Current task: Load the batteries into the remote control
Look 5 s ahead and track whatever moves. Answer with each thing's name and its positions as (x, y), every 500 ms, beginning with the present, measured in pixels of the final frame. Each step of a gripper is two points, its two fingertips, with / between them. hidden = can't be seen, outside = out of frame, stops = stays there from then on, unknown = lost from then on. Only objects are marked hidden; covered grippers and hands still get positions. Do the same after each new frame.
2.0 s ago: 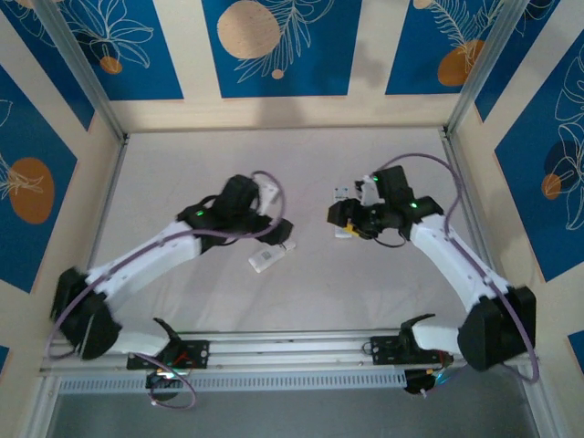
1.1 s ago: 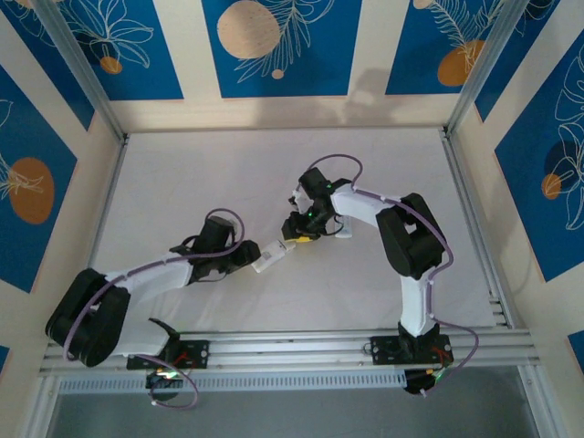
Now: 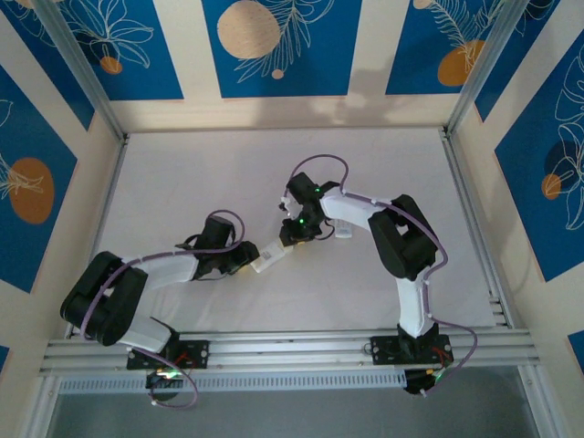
robot's left gripper: (249, 264)/(259, 257) (250, 264)/(258, 258) (250, 263)/(259, 258) (251, 263)/(259, 258) (251, 263)/(260, 258) (256, 256)/(265, 252) (255, 253)/(269, 250) stops
robot's right gripper: (285, 246)/(292, 244) (287, 248)/(292, 246) (286, 250)/(292, 248) (286, 250)/(292, 249) (287, 248)/(293, 248) (297, 273)/(306, 273) (309, 250)/(322, 251) (297, 237)/(305, 237) (297, 243)/(301, 243) (294, 245)/(298, 244) (290, 249)/(300, 249)

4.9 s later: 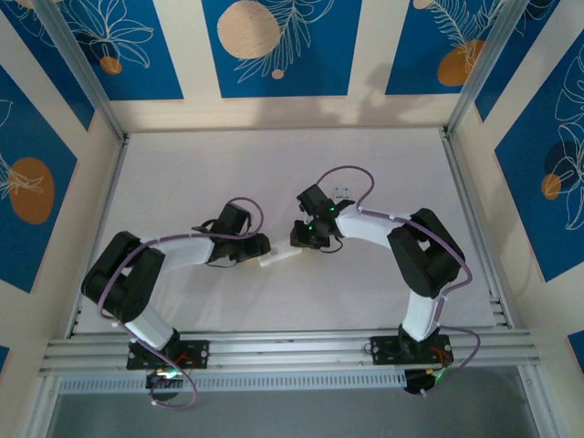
small white remote with display: (278, 252) (279, 250) (279, 249) (280, 249) (281, 248) (290, 240) (294, 250) (296, 256) (296, 259) (298, 249) (297, 208)
robot's left gripper: (257, 253)/(269, 250) (256, 229)/(275, 234) (272, 226)/(276, 251) (269, 239)/(271, 255) (271, 243)/(271, 252) (280, 236)/(280, 246) (278, 244)/(278, 253) (279, 249)/(278, 259) (281, 255)/(279, 264) (285, 229)/(284, 261) (216, 172)/(246, 191)
robot's right gripper: (293, 244)/(300, 245) (304, 234)/(322, 233) (314, 221)/(339, 219) (327, 227)/(352, 227) (333, 223)/(357, 225) (341, 210)/(363, 213) (311, 265)/(316, 227) (313, 262)/(307, 243) (302, 257)/(299, 252) (296, 255)/(295, 250) (300, 214)/(305, 213)

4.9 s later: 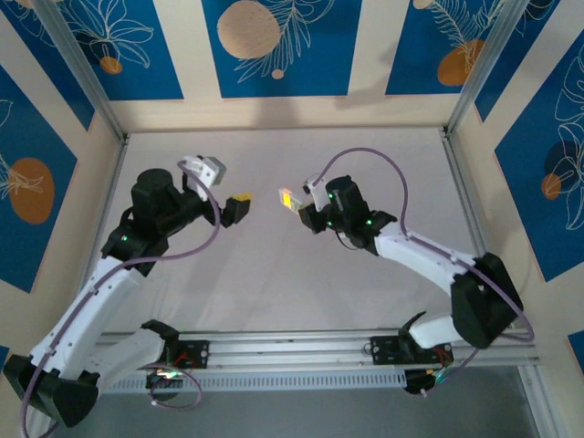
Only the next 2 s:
small white remote with display: (297, 206) (297, 216) (298, 218) stops
robot's left gripper: (221, 169)/(250, 193) (222, 191)/(250, 203) (227, 191)/(254, 202) (221, 195)/(249, 204) (163, 230)/(197, 230)
robot's right gripper: (301, 211)/(305, 208) (296, 217)/(301, 218) (299, 224)/(308, 230) (305, 215)/(329, 226) (388, 206)/(418, 217)

